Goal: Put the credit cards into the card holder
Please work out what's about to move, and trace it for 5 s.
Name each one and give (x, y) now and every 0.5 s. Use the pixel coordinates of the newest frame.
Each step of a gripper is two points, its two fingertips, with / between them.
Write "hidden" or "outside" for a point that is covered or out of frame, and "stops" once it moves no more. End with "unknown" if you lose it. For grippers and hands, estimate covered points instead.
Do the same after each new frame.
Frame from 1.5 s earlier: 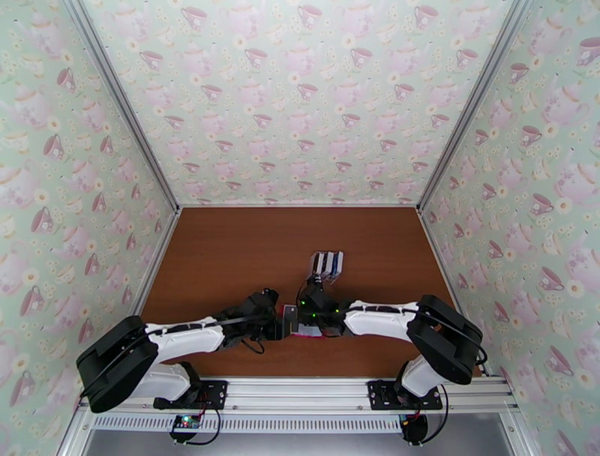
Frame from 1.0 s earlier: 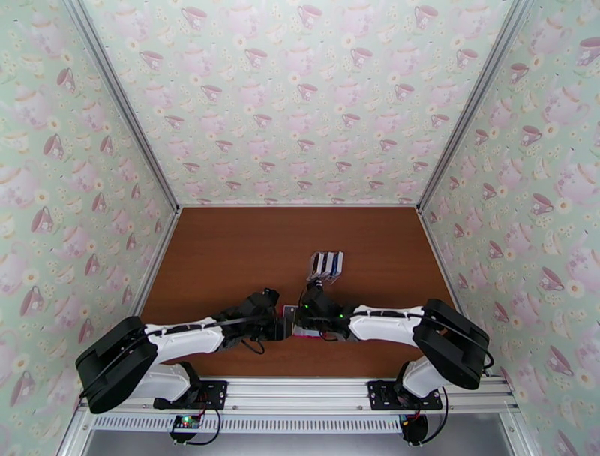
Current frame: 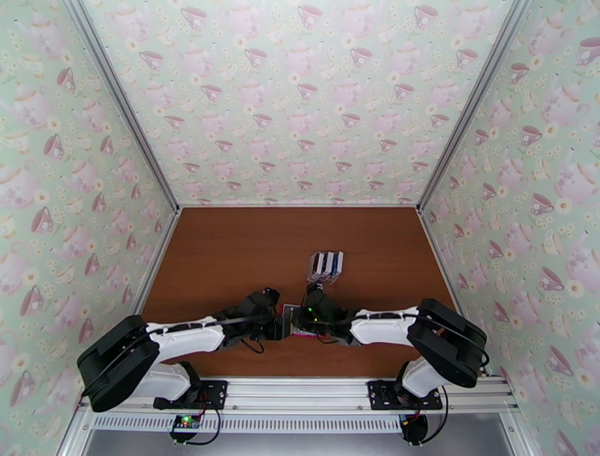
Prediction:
right gripper: (292, 314)/(292, 323) (293, 313)/(292, 322) (294, 312)/(293, 320) (295, 311)/(293, 319) (295, 311)/(293, 319) (298, 308)/(296, 316) (304, 304)/(301, 313) (301, 305)/(298, 313) (298, 306)/(296, 314) (296, 303)/(294, 311) (294, 301)/(292, 309)

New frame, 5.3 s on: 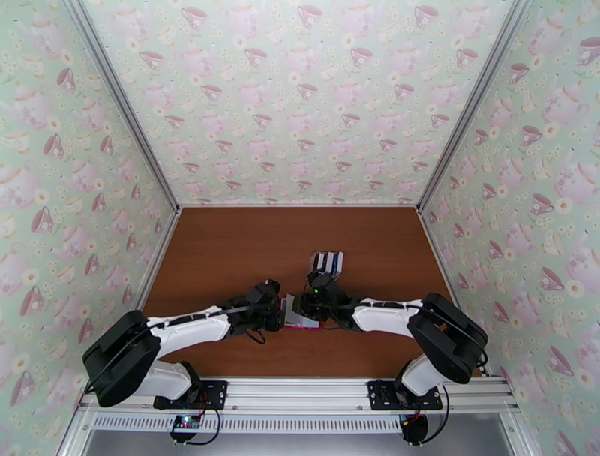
left gripper: (284, 315)/(283, 325) (277, 307)/(277, 317) (283, 295)/(282, 304) (305, 270)/(304, 279) (308, 269)/(307, 277) (311, 268)/(310, 276) stops
right gripper: (294, 302)/(292, 311) (290, 304)/(288, 312) (288, 296)/(286, 304) (309, 269)/(308, 278) (315, 266)/(314, 274) (321, 262)/(320, 270) (326, 258)/(326, 266) (326, 259)/(326, 266) (324, 263)/(326, 271) stops

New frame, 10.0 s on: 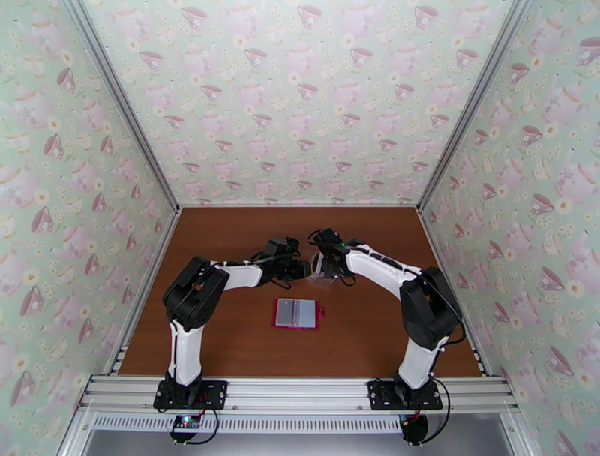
right gripper: (323, 267)/(326, 275) (324, 266)/(327, 273) (326, 265)/(329, 273) (325, 264)/(330, 272) (320, 262)/(328, 271) (322, 263)/(329, 271) (327, 264)/(331, 271) (330, 262)/(333, 270) stops

